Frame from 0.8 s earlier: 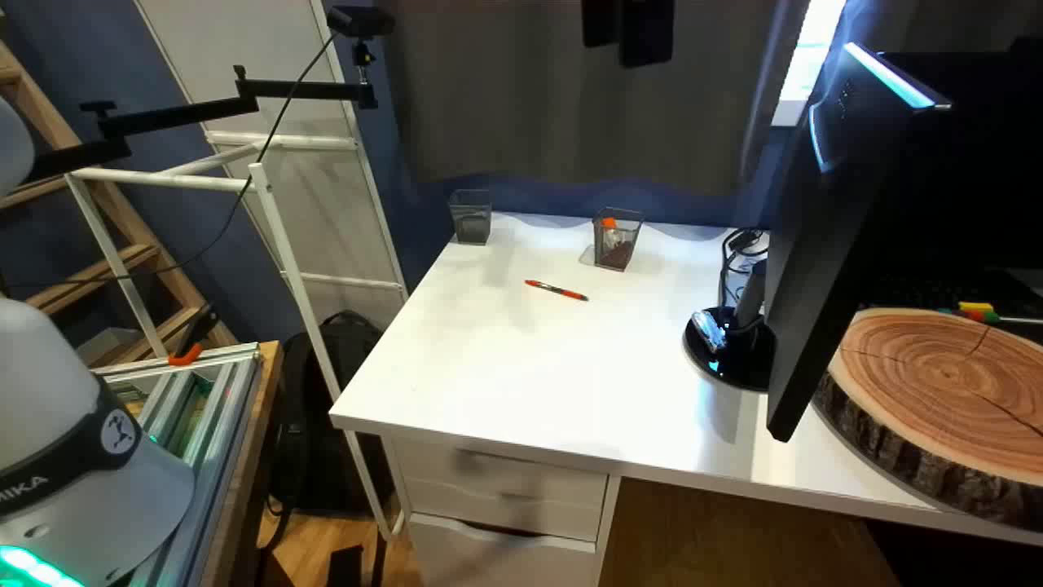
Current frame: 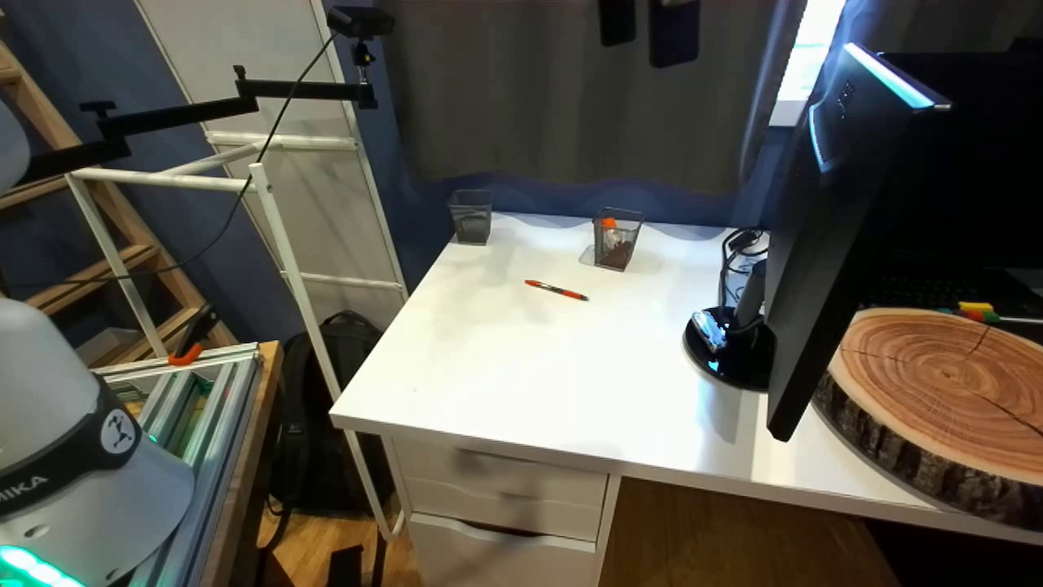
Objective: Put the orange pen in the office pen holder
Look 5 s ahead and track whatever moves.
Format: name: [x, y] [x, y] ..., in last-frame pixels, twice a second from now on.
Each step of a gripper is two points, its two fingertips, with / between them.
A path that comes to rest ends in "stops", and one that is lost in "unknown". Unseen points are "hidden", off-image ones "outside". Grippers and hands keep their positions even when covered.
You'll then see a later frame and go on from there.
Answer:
gripper: [672, 65]/[623, 47] [724, 92]/[668, 62] [740, 93]/[681, 65] [669, 122]/[627, 90] [552, 198]/[534, 176] [568, 273]/[568, 243] [573, 275]/[582, 247] [561, 294]/[580, 273] [566, 292]/[584, 274] [561, 297]/[573, 285] [571, 290]/[574, 288]

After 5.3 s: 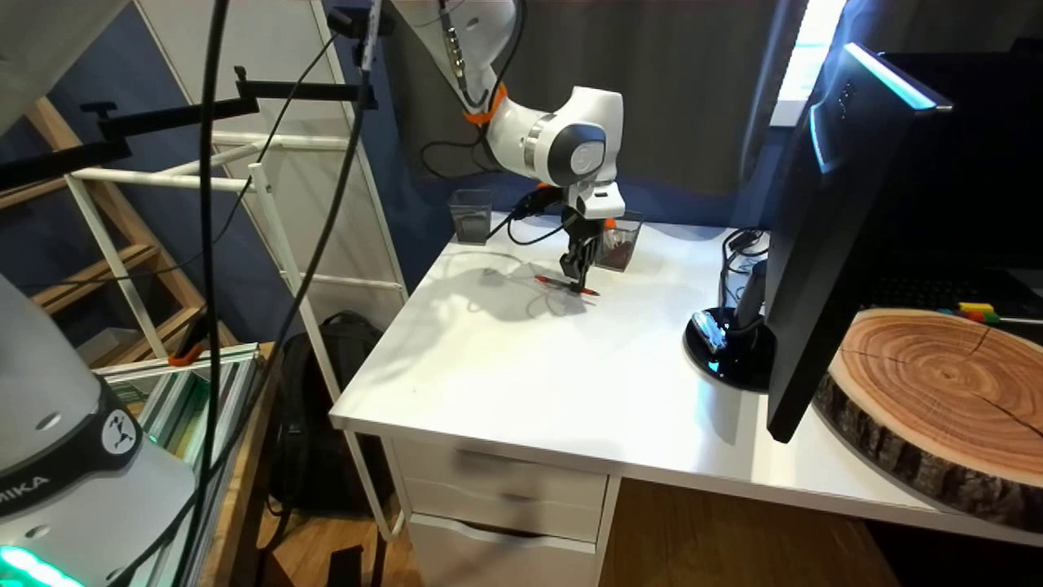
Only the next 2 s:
orange pen: [567, 285] [663, 223] [649, 191] [627, 208] [619, 241]
gripper: [579, 289]/[582, 286] [677, 223]/[678, 220] [655, 182]/[655, 179] [650, 180]/[650, 177] [657, 187]/[659, 173]

